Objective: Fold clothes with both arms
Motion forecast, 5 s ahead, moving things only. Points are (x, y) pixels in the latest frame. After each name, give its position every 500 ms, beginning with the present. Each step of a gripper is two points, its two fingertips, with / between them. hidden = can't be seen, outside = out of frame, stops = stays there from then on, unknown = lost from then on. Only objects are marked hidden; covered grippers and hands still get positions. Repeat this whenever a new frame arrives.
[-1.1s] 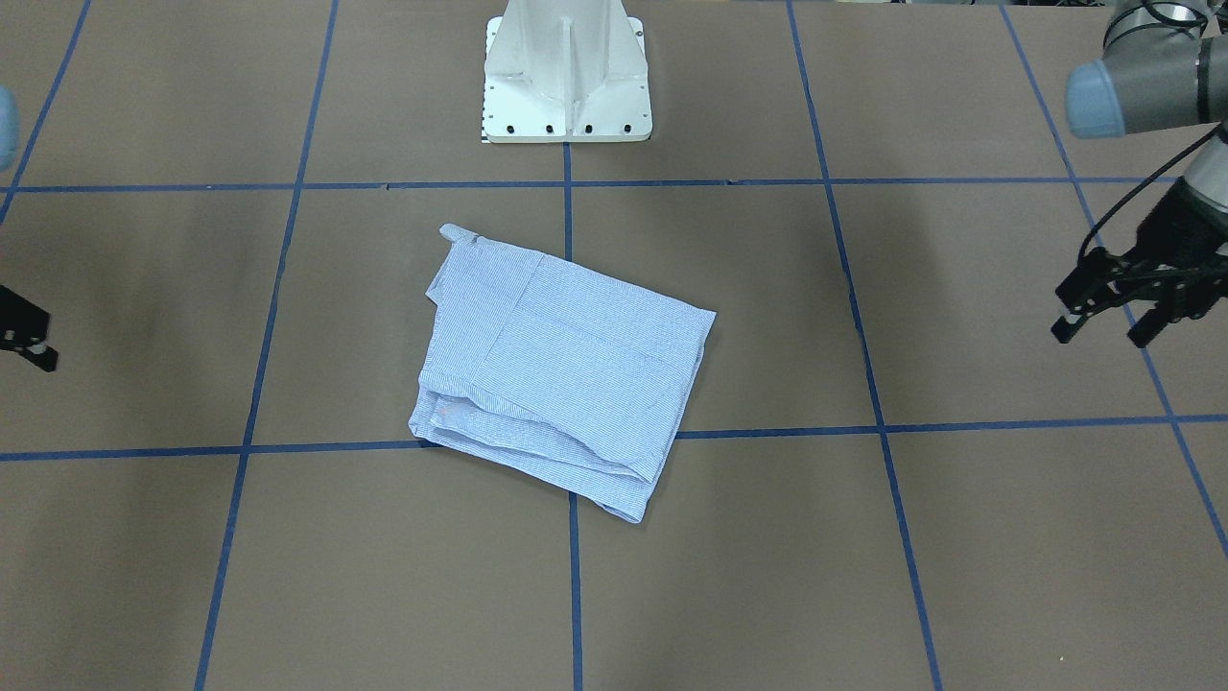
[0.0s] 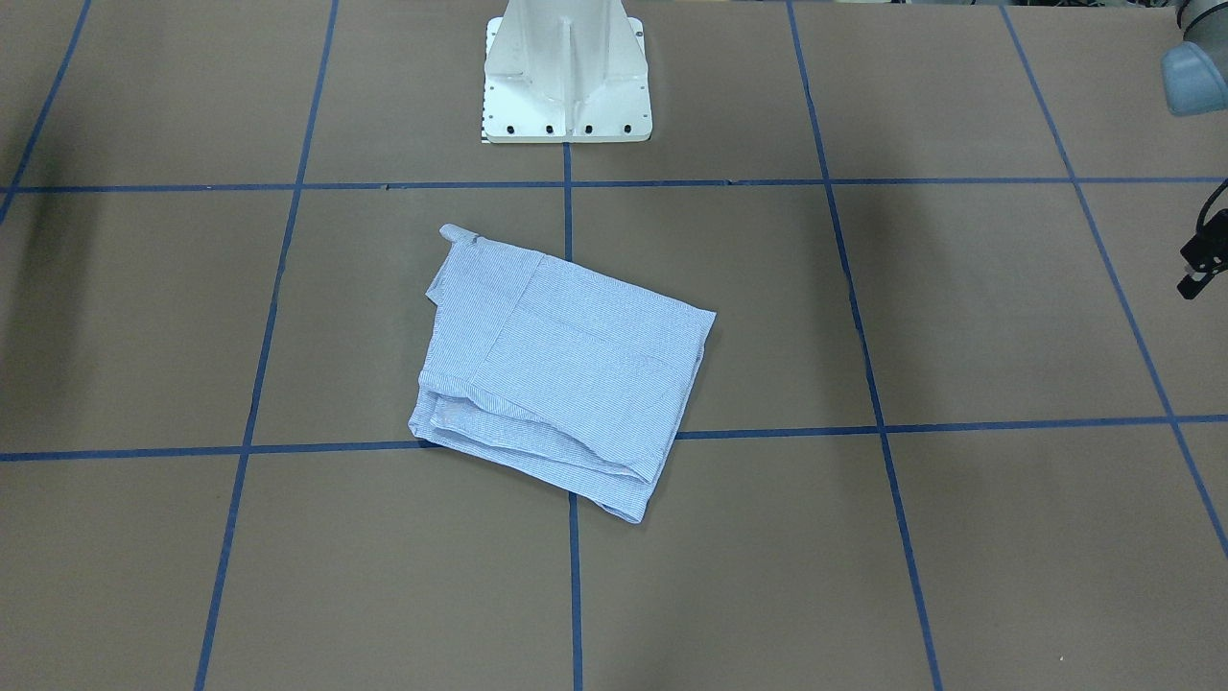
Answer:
robot's left gripper: outside/(1190, 294) outside outside outside outside outside outside outside stops

